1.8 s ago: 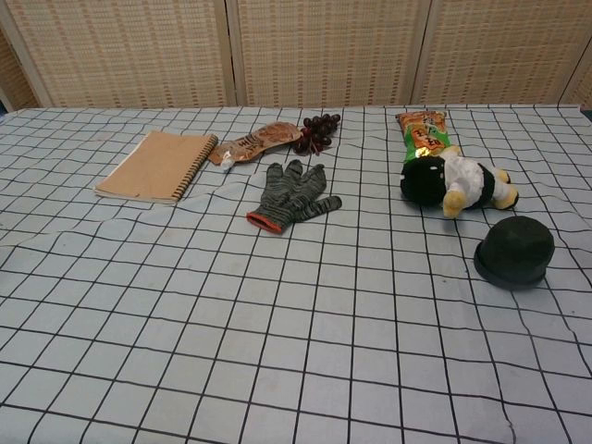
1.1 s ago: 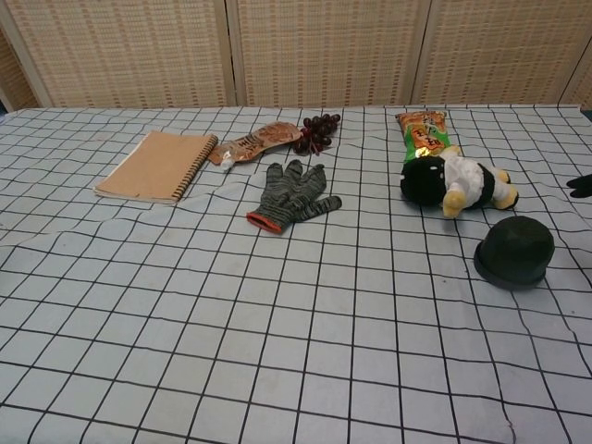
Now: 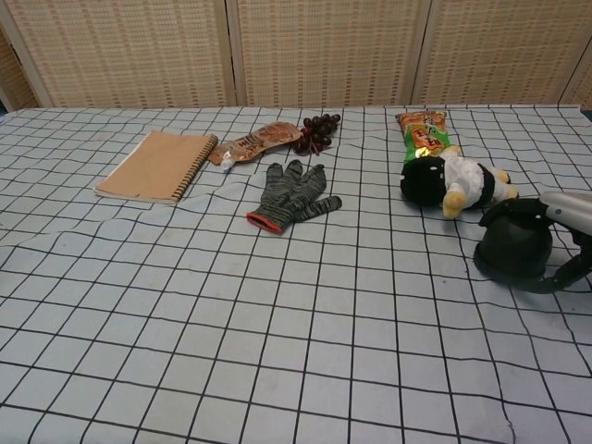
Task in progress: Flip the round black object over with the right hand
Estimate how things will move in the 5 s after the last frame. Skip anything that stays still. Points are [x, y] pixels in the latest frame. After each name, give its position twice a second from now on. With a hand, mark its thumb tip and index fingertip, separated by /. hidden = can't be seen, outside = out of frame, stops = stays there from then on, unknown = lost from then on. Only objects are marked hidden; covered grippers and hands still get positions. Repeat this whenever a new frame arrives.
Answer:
black dice cup cover: [515, 247] [517, 218] [522, 184] [548, 171] [558, 155] [562, 156] [564, 181] [562, 194] [544, 192] [549, 186] [550, 199]
round black dice tray: [511, 261] [506, 234] [503, 202] [530, 189] [544, 171] [549, 172] [553, 197] [553, 210] [533, 209] [539, 201] [542, 214]
right robot hand: [513, 283]/[479, 224] [516, 262]/[486, 192] [519, 236]/[490, 152] [550, 223]/[516, 139] [566, 206]/[537, 120] [570, 206]/[542, 121] [574, 227]/[541, 151] [575, 239]/[536, 167] [553, 238]/[512, 166] [559, 230]/[519, 159] [563, 242]/[523, 172]

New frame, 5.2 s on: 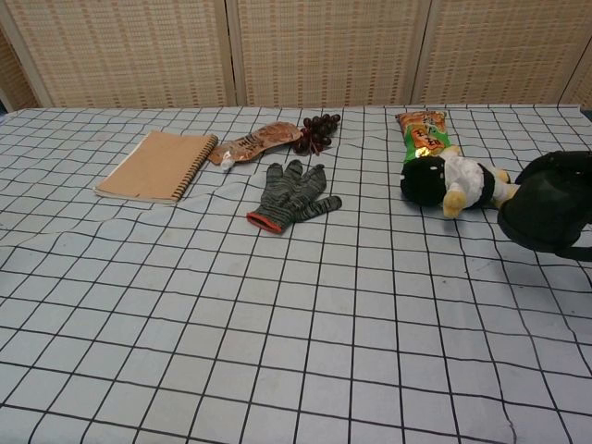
black dice cup cover: [542, 209] [551, 260] [543, 261] [543, 261] [550, 265] [547, 257] [548, 263] [547, 263] [546, 265] stops
round black dice tray: [534, 225] [543, 276] [536, 275] [536, 275] [543, 280] [541, 277] [540, 277] [540, 277] [538, 278] stops
right robot hand: [555, 253]/[515, 182] [560, 302]/[518, 240] [570, 289]/[531, 228] [568, 288]/[519, 217] [569, 277]/[536, 235] [575, 263]/[549, 220] [590, 254]/[590, 191] [590, 265]/[565, 223] [589, 271]/[578, 240] [588, 270]/[573, 233] [583, 281]/[556, 236]

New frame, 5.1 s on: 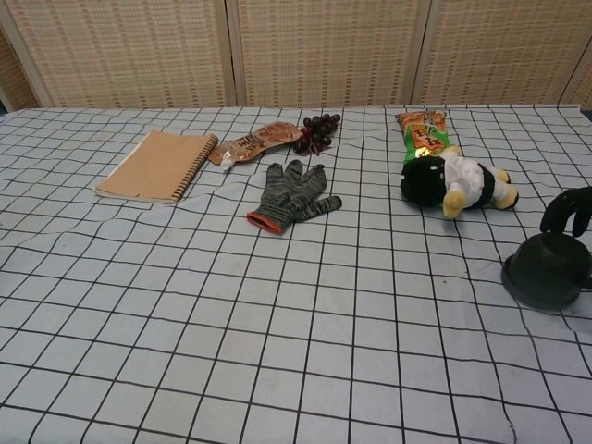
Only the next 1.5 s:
black dice cup cover: [549, 268] [563, 242] [590, 240] [590, 262]
right robot hand: [583, 282]/[554, 237] [584, 257]/[572, 207] [590, 245]/[590, 194] outside

